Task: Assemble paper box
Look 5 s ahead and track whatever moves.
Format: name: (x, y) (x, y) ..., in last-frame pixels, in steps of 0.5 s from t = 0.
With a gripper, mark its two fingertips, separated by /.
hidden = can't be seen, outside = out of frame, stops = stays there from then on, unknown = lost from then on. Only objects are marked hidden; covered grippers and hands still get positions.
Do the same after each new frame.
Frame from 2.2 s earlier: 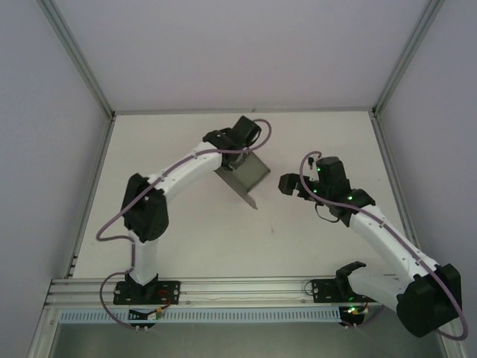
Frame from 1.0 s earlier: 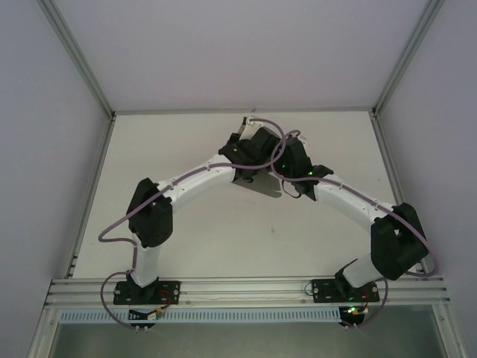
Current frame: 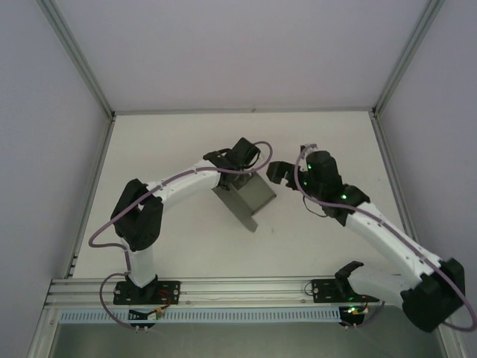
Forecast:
grey cardboard box with lid: (246, 196) (242, 210) (243, 212) (243, 211) (243, 211) (242, 210) (235, 205) (237, 200) (255, 196) (257, 193) (258, 183)
robot's left gripper: (239, 168)/(240, 169) (246, 194)/(246, 195) (243, 191)/(244, 201) (246, 173)/(250, 198) (178, 138)/(207, 143) (156, 189)/(183, 183) (154, 189)/(181, 182) (144, 193)/(171, 183) (151, 187)/(177, 177) (156, 187)/(182, 178) (156, 186)/(182, 177)
robot's right gripper: (272, 164)/(295, 170) (297, 176)/(324, 183) (298, 181)/(325, 188) (296, 184)/(323, 188) (258, 186)/(270, 167) (239, 191)/(237, 176) (240, 194)/(239, 189) (252, 195)/(253, 194) (274, 208)/(280, 208) (271, 198)/(280, 197) (274, 198)/(275, 197)

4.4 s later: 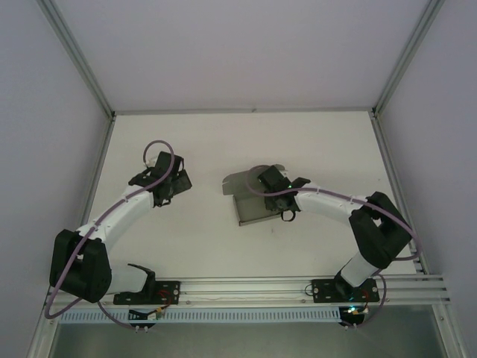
grey cardboard box with lid: (257, 195) (258, 185) (260, 179) (264, 177) (265, 181) (266, 178) (267, 175) (268, 172) (263, 178) (258, 184) (258, 184)
robot's left gripper: (155, 187)/(181, 178) (156, 186)/(182, 177) (153, 188)/(180, 179) (154, 188)/(180, 180) (174, 176)/(200, 174) (192, 168)/(217, 171) (190, 171)/(215, 174) (188, 171)/(214, 173) (186, 174)/(212, 176) (187, 175)/(213, 177) (197, 172)/(221, 181)
robot's right gripper: (271, 198)/(281, 198) (273, 199)/(274, 199) (281, 192)/(282, 192) (281, 192)/(283, 192) (270, 182)/(287, 182) (277, 189)/(292, 190) (282, 191)/(284, 191) (285, 187)/(287, 187) (283, 186)/(284, 186) (270, 190)/(282, 190) (273, 177)/(299, 169)

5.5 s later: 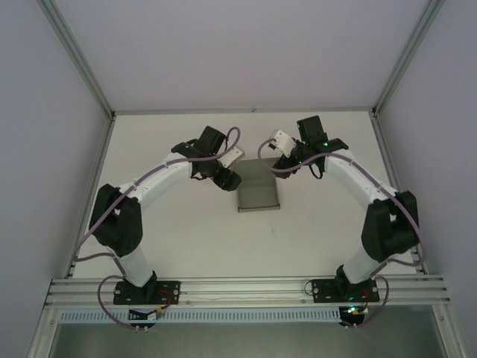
grey cardboard box with lid: (258, 184) (259, 184) (259, 184) (258, 181) (257, 175) (256, 170) (254, 173) (253, 178) (251, 181) (249, 184) (247, 189)
robot's left gripper: (227, 170)/(238, 182) (228, 169)/(235, 180) (231, 167)/(235, 177) (233, 172)/(233, 173) (238, 165)/(239, 166) (241, 160)/(241, 160) (242, 165)/(242, 165) (238, 173)/(245, 174) (222, 169)/(247, 171) (210, 157)/(235, 153) (224, 181)/(241, 176)
robot's right gripper: (273, 165)/(283, 150) (279, 174)/(283, 162) (280, 168)/(282, 160) (282, 168)/(282, 167) (278, 160)/(278, 160) (273, 155)/(274, 155) (273, 161)/(274, 161) (271, 167)/(272, 168) (269, 170)/(270, 170) (268, 172)/(268, 172) (263, 182)/(266, 182)

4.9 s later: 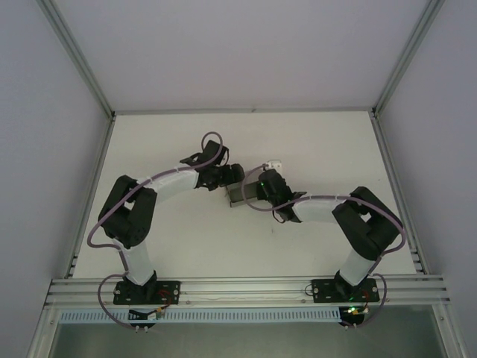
grey cardboard box with lid: (247, 189) (248, 190) (249, 192) (249, 192) (255, 187) (267, 180) (279, 173) (282, 173) (281, 179) (280, 182) (275, 186)
robot's left gripper: (223, 180)/(242, 175) (225, 183)/(239, 179) (228, 184)/(235, 182) (228, 182)/(232, 181) (230, 182)/(232, 181) (228, 182)/(234, 178) (232, 156)/(255, 171) (252, 172)/(266, 197) (258, 174)/(265, 189) (261, 180)/(265, 190) (254, 185)/(258, 196)
robot's right gripper: (263, 179)/(265, 179) (263, 193)/(277, 191) (266, 198)/(291, 196) (263, 185)/(284, 191) (254, 185)/(267, 193) (255, 182)/(261, 185) (277, 169)/(285, 175) (290, 171)/(294, 180) (287, 174)/(292, 184) (287, 173)/(294, 187) (294, 158)/(311, 176)

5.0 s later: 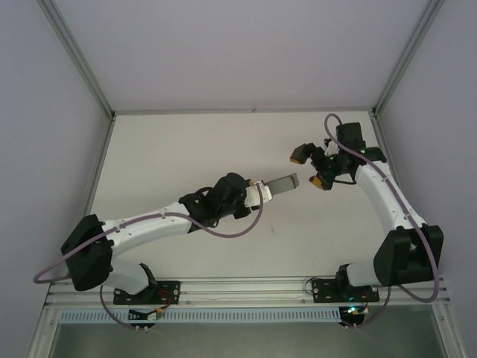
grey cardboard box with lid: (275, 186) (258, 197) (256, 198) (255, 200) (254, 199) (254, 199) (254, 199) (253, 198) stops
robot's left gripper: (255, 185)/(258, 196) (237, 196)/(240, 207) (238, 197)/(241, 207) (239, 198)/(242, 208) (239, 198)/(242, 208) (239, 197)/(242, 207) (239, 196)/(243, 205) (236, 186)/(247, 210) (222, 185)/(233, 194) (228, 193)/(230, 194) (225, 188)/(228, 190)
robot's right gripper: (293, 158)/(310, 176) (300, 147)/(322, 151) (281, 172)/(296, 165) (273, 184)/(280, 180) (275, 182)/(275, 182) (275, 181)/(275, 181) (276, 182)/(276, 182) stops

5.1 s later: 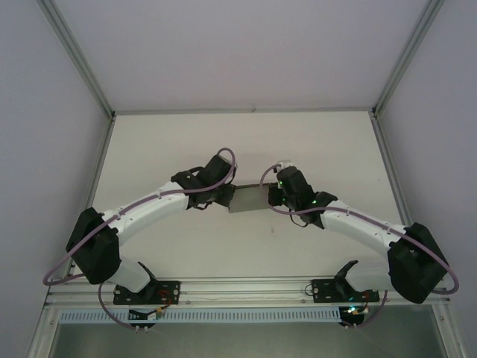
robot's left gripper: (226, 188)/(226, 188) (229, 192)/(229, 192) (229, 193)/(229, 193) (230, 198)/(230, 198) (230, 199)/(231, 199) (231, 198)/(231, 198) (219, 202)/(235, 207) (215, 186)/(240, 187) (230, 191)/(234, 190) (232, 189)/(236, 188) (220, 183)/(244, 184)
robot's right gripper: (272, 185)/(272, 185) (273, 184)/(273, 184) (273, 186)/(273, 186) (272, 188)/(272, 188) (264, 195)/(285, 192) (269, 178)/(285, 180) (269, 183)/(278, 186) (269, 183)/(277, 186) (267, 184)/(273, 186) (272, 186)/(273, 186) (259, 179)/(276, 179)

